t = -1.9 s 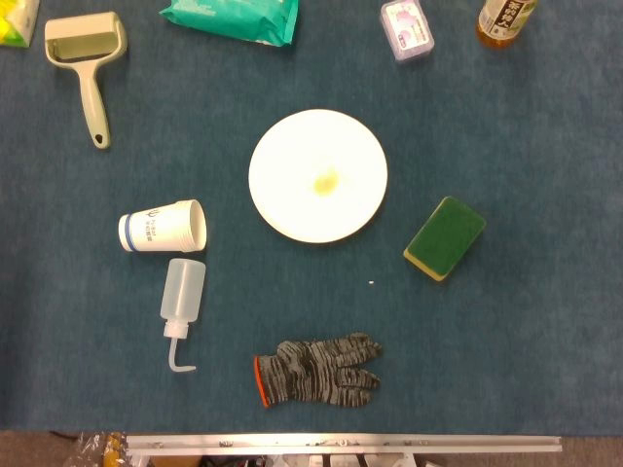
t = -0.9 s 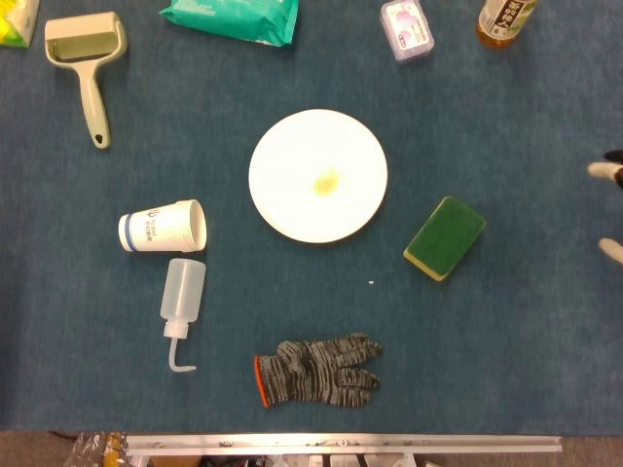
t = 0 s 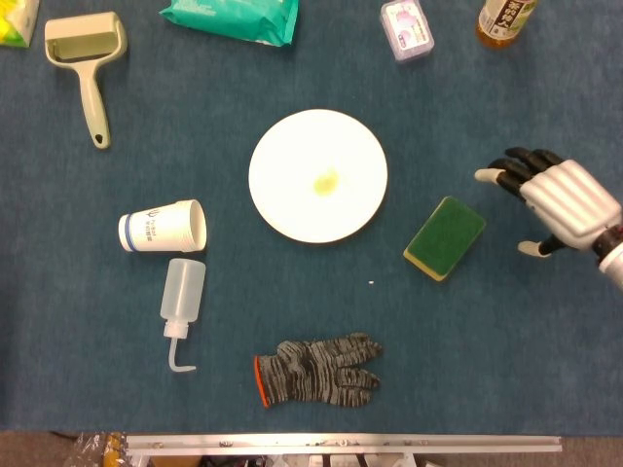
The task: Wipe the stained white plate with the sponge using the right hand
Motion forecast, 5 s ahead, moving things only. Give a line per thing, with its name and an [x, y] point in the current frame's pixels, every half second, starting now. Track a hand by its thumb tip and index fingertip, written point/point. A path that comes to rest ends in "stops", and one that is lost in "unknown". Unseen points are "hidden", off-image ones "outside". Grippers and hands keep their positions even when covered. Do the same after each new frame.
green and yellow sponge: [445, 238] [445, 238] [445, 238] [445, 238] [445, 239] [440, 227] [425, 192] [393, 159] [357, 159] [342, 165] [337, 158]
five-fingered robot hand: [520, 246]/[476, 175] [499, 246]/[445, 186] [487, 246]/[431, 189] [475, 246]/[422, 196] [470, 247]/[427, 205] [466, 236]/[431, 198] [451, 201]/[419, 161] [416, 170]/[386, 131] [381, 167]/[350, 131] [365, 168]/[334, 138] [361, 161]/[330, 131]

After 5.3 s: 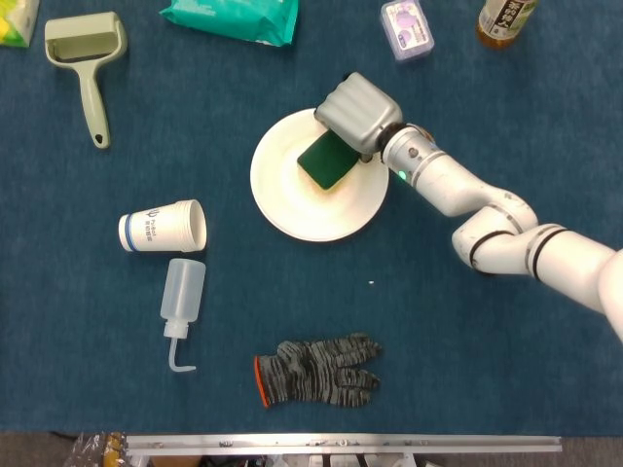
green and yellow sponge: [335, 154] [333, 143] [339, 144] [342, 139] [344, 142] [353, 137] [352, 135] [351, 135] [355, 129] [347, 135] [367, 124]
white plate: [319, 174] [322, 173] [327, 169] [330, 166] stops
five-fingered robot hand: [358, 157]/[327, 127] [357, 146]/[326, 117] [363, 147]/[331, 119] [367, 142]/[336, 113] [368, 145]/[336, 117] [377, 140]/[345, 111] [377, 138]/[345, 109] [376, 139]/[344, 110] [380, 135]/[348, 104] [372, 139]/[340, 110] [393, 130]/[361, 99]

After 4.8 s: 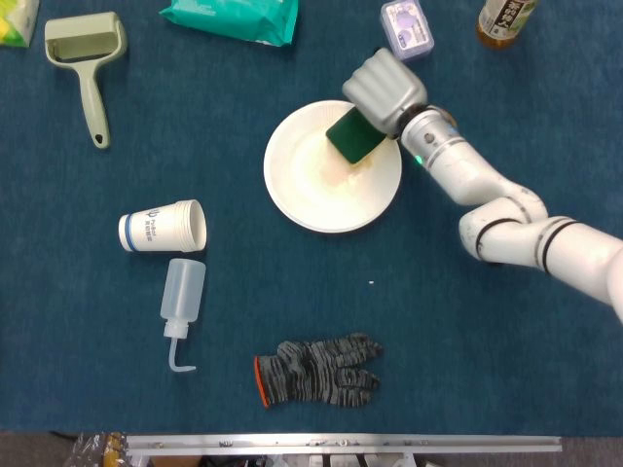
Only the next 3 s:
green and yellow sponge: [361, 129] [376, 116] [402, 145] [458, 217] [473, 228] stops
five-fingered robot hand: [386, 133]/[354, 105] [402, 125]/[370, 91] [429, 156]/[397, 116] [488, 226]/[455, 188] [500, 246]/[455, 192] [527, 248]/[474, 161] [563, 233]/[521, 131]

